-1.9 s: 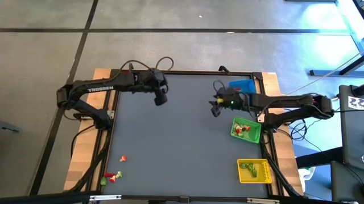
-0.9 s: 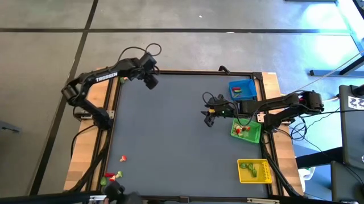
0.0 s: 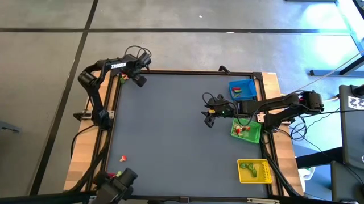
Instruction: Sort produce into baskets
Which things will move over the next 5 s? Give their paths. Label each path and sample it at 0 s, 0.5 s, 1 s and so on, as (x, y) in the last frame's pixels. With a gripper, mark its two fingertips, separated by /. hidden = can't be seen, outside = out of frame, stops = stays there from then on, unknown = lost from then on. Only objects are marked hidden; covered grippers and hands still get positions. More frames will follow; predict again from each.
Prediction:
red-capped toy mushroom: (126, 78) (126, 78) (127, 78) hidden (179, 99) (182, 102) (189, 107) (192, 111) (196, 111) (213, 117) (228, 121)
robot's left gripper: (127, 75)/(133, 79) (127, 76)/(131, 80) (128, 78)/(129, 79) (142, 80)/(143, 81) (170, 93)/(170, 94) (188, 107)/(187, 109) (191, 111)/(191, 112) (192, 109)/(192, 112) (187, 108)/(186, 115) (174, 107)/(173, 114) (169, 109)/(170, 115)
robot's right gripper: (201, 112)/(205, 106) (201, 112)/(205, 106) (201, 113)/(204, 107) (201, 113)/(204, 107) (193, 112)/(196, 106) (191, 112)/(192, 105) (190, 116)/(190, 111) (190, 114)/(190, 113) (192, 113)/(192, 113) (211, 120)/(211, 120) (231, 124)/(231, 124)

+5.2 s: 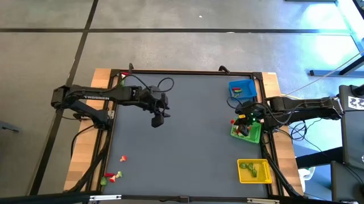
red-capped toy mushroom: (233, 121) (239, 125) (238, 125) stops
robot's left gripper: (169, 110)/(170, 116) (168, 110)/(169, 117) (168, 110)/(169, 117) (169, 106)/(170, 115) (153, 88)/(158, 96) (134, 76)/(142, 81) (123, 76)/(132, 80) (123, 78)/(131, 82) (123, 76)/(131, 81) (122, 75)/(128, 81) (121, 77)/(127, 83)
robot's right gripper: (234, 124)/(234, 124) (243, 129)/(243, 128) (242, 131)/(244, 129) (237, 132)/(240, 127) (219, 119)/(221, 113) stops

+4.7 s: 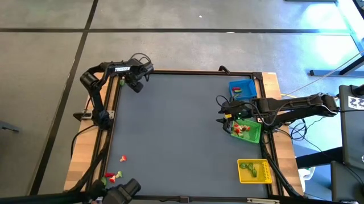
robot's left gripper: (121, 78)/(127, 84) (121, 76)/(127, 83) (123, 74)/(131, 77) (125, 75)/(130, 77) (125, 75)/(129, 77) (126, 75)/(130, 77) (129, 67)/(132, 70) (125, 68)/(131, 73) (122, 74)/(127, 79) (120, 74)/(125, 79) (123, 76)/(125, 78)

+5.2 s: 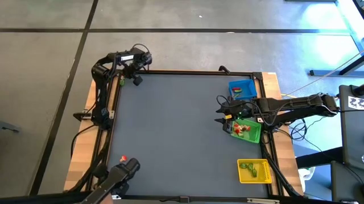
white toy mushroom: (123, 77) hidden hidden (178, 99) (188, 113) (191, 116) (192, 118) (213, 117) hidden hidden hidden
robot's left gripper: (124, 77)/(124, 77) (132, 73)/(132, 73) (154, 77)/(154, 77) (177, 100)/(178, 101) (189, 114)/(189, 114) (189, 115)/(189, 115) (188, 113)/(189, 119) (187, 115)/(188, 122) (186, 110)/(188, 117) stops
robot's right gripper: (215, 120)/(216, 112) (215, 120)/(216, 112) (211, 122)/(214, 112) (200, 124)/(201, 113) (191, 121)/(191, 111) (189, 118)/(189, 116) (189, 119)/(189, 118) (210, 117)/(210, 116) (241, 126)/(241, 126) (241, 127)/(243, 126) (232, 130)/(237, 125)

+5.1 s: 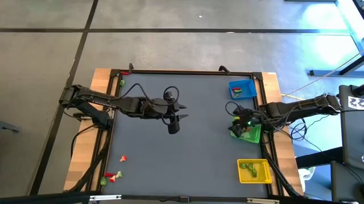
red toy chili pepper: (125, 73) (125, 73) (125, 73) (125, 73) (125, 73) (125, 73) (125, 73) (126, 73) (127, 74) (128, 74) (167, 74)
robot's left gripper: (186, 108)/(188, 115) (186, 103)/(188, 110) (185, 102)/(187, 109) (166, 91)/(169, 97) (144, 77)/(147, 82) (134, 72)/(137, 77) (125, 70)/(129, 75) (124, 72)/(127, 77) (127, 75)/(128, 77) (132, 72)/(132, 73) (160, 75)/(161, 76)
robot's right gripper: (229, 129)/(233, 124) (211, 117)/(212, 108) (203, 120)/(204, 111) (202, 122)/(204, 113) (203, 123)/(205, 114) (202, 123)/(204, 115) (202, 123)/(204, 115) (202, 122)/(205, 113) (203, 122)/(205, 113) (203, 122)/(205, 114) (201, 123)/(203, 115)

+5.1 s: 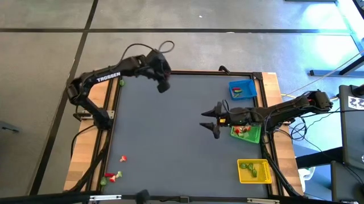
red toy chili pepper: (167, 74) (191, 99) (200, 113) (201, 115) (202, 115) hidden hidden hidden hidden hidden hidden
robot's left gripper: (167, 77)/(168, 78) (193, 97)/(193, 98) (203, 115)/(203, 117) (204, 117)/(204, 119) (195, 116)/(194, 123) (188, 115)/(188, 122) (189, 117)/(189, 124) (189, 117)/(189, 124) (189, 117)/(189, 124) (185, 114)/(186, 120) (159, 84)/(163, 90)
robot's right gripper: (200, 123)/(202, 115) (199, 117)/(202, 108) (197, 118)/(198, 111) (197, 117)/(197, 116) (199, 115)/(199, 113) (213, 102)/(214, 101) (230, 89)/(231, 88) (237, 88)/(238, 87) (235, 90)/(238, 88) (219, 92)/(223, 88) (206, 106)/(209, 101)

